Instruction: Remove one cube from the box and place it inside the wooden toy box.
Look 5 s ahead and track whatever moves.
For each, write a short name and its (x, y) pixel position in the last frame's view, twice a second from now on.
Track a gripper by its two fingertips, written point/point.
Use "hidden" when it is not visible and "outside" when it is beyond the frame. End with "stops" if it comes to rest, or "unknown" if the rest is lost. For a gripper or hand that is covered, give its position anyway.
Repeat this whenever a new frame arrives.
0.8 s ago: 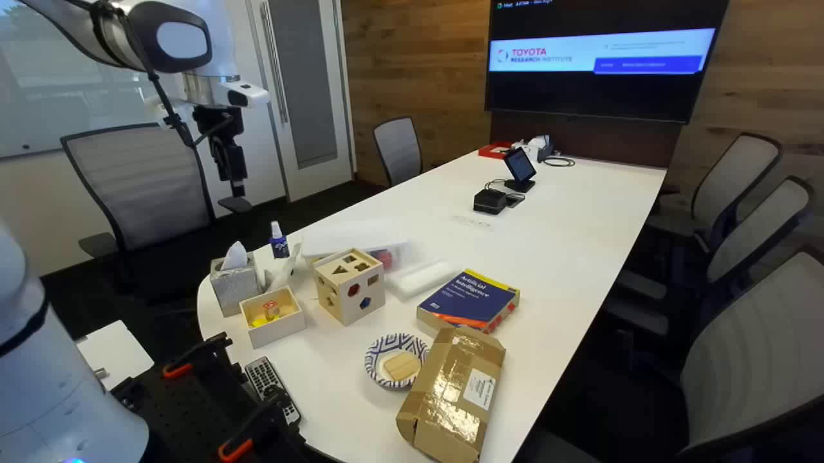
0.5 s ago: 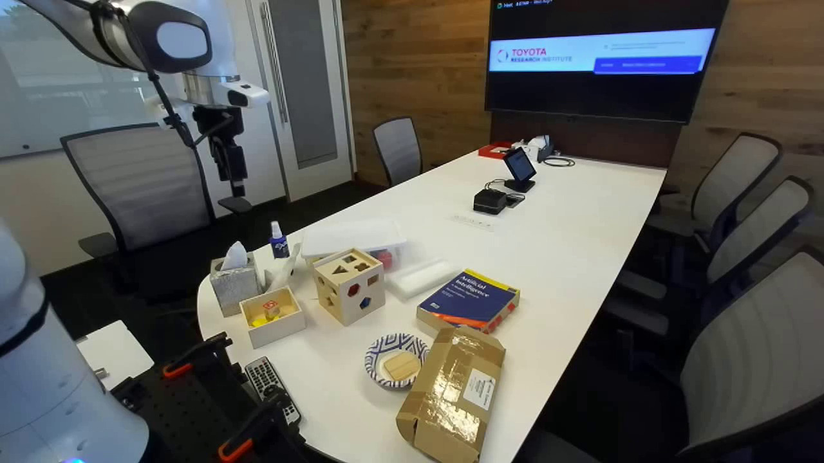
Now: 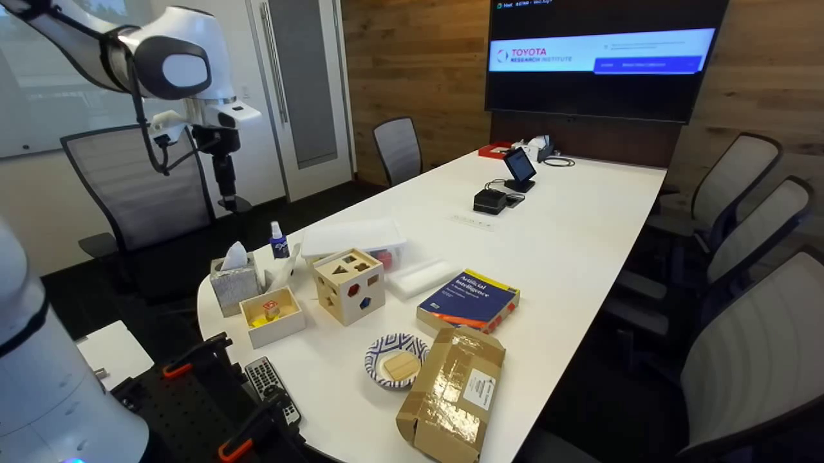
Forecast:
small wooden cube: (272, 310) (272, 310) (272, 310) (272, 310) (272, 310) (272, 310) (272, 310) (272, 310) (273, 307) (279, 286) (303, 246)
gripper: (233, 208)/(229, 191) (226, 246)/(237, 226) (247, 279)/(262, 258) (240, 299)/(259, 278) (243, 308)/(264, 288) (254, 312)/(275, 291) (258, 312)/(278, 292) (260, 315)/(279, 297) (268, 312)/(275, 305) (277, 295)/(282, 288) (306, 243)/(306, 237)

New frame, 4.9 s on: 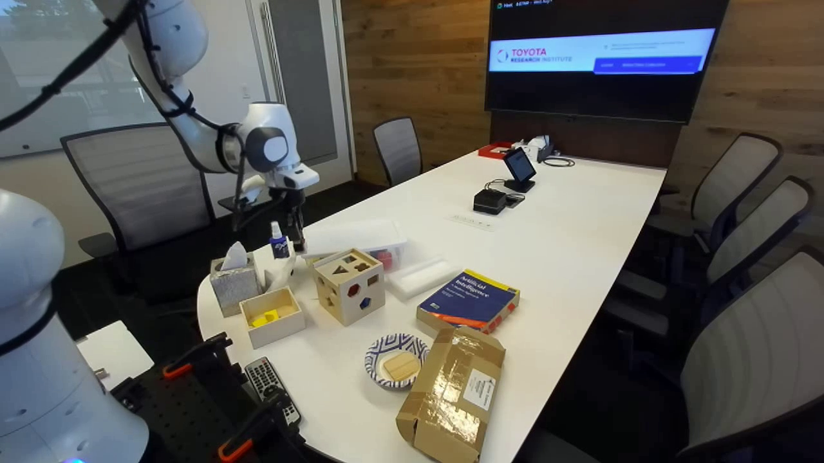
small wooden cube: (300, 247) (321, 239) (335, 236) (340, 242) (344, 247) (345, 252) (346, 254) (347, 256) hidden hidden hidden
gripper: (300, 250)/(301, 244) (337, 225)/(332, 221) (336, 243)/(328, 240) (342, 249)/(333, 247) (351, 249)/(342, 246) (350, 252)/(342, 249) (351, 254)/(344, 250) (353, 256)/(346, 252) (351, 257)/(345, 253) (350, 260)/(342, 254) (354, 254)/(339, 242)

